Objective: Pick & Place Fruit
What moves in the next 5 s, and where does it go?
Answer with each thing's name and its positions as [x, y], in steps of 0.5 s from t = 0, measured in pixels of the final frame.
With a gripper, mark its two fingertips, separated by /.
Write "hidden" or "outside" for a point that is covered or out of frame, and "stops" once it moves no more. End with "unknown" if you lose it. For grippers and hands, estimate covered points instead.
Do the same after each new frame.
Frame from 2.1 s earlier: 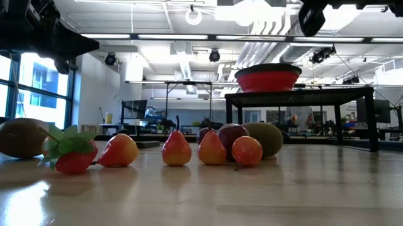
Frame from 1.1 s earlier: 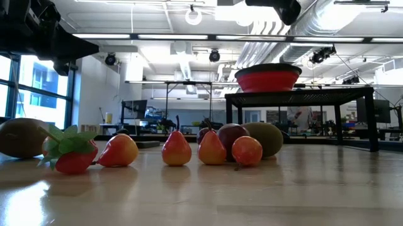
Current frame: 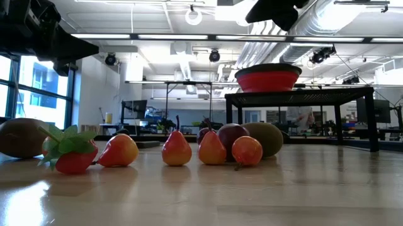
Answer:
robot's right gripper: [246, 19]/[246, 20] [253, 19]/[251, 34] [253, 17]/[251, 38] [246, 73]/[245, 85] [250, 114]/[250, 119] [250, 123]/[251, 126] [252, 133]/[252, 135] [250, 140]/[250, 140] [251, 140]/[251, 141] stops

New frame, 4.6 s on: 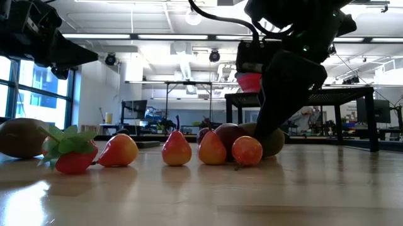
green-brown kiwi: [260, 140] [260, 135] [256, 101] [253, 39] [254, 14] [254, 20] [255, 27] [256, 42] [257, 57] [258, 69] hidden
robot's right gripper: [253, 141]/[253, 142] [253, 141]/[253, 141] [252, 103]/[252, 109] [247, 24]/[248, 41] outside [249, 4]/[255, 14] [249, 22]/[257, 29] [246, 47]/[254, 52] [252, 67]/[260, 70] [254, 69]/[262, 71] [260, 73]/[269, 76]

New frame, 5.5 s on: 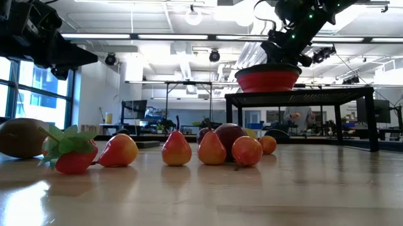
robot's right gripper: [263, 77]/[272, 79] [262, 77]/[273, 79] [257, 65]/[266, 68] [262, 26]/[268, 35] outside outside outside/[267, 9] outside/[262, 36] [251, 15]/[253, 49] [245, 17]/[249, 49] [239, 16]/[243, 46]

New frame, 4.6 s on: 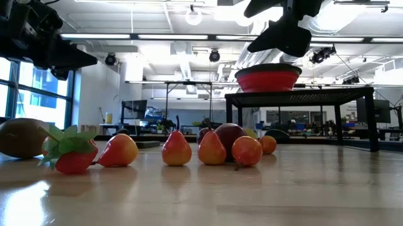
robot's right gripper: [245, 17]/[249, 49] [243, 21]/[245, 49] [246, 37]/[248, 56] [256, 62]/[260, 72] [256, 106]/[262, 109] [259, 112]/[266, 114] [258, 112]/[266, 114] [274, 120]/[279, 121] [275, 133]/[277, 130] [266, 144]/[267, 138] [265, 146]/[264, 141]

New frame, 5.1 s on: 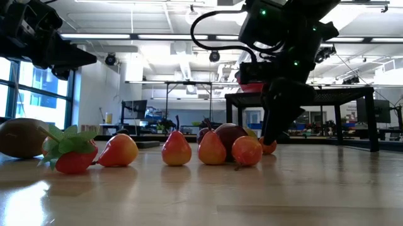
robot's right gripper: [263, 145]/[262, 141] [265, 146]/[262, 143] [264, 146]/[263, 143] [258, 143]/[258, 141] [251, 140]/[252, 139] [263, 145]/[262, 143] [263, 145]/[261, 143] [267, 147]/[263, 143] stops

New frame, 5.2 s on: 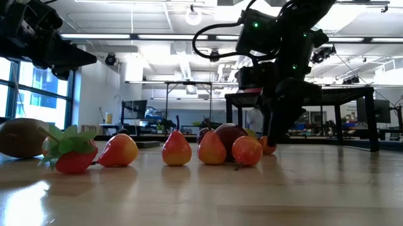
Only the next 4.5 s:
small orange fruit: [268, 145] [268, 145] [269, 137] [254, 71] [250, 19] [254, 27] [256, 45] [258, 62] hidden hidden
robot's right gripper: [267, 146]/[264, 145] [267, 146]/[264, 145] [267, 136]/[265, 137] [250, 73]/[250, 78] [249, 13]/[250, 20] [253, 11]/[254, 16] [254, 32]/[256, 36] [256, 58]/[260, 60] [258, 75]/[261, 76] [256, 74]/[262, 76]

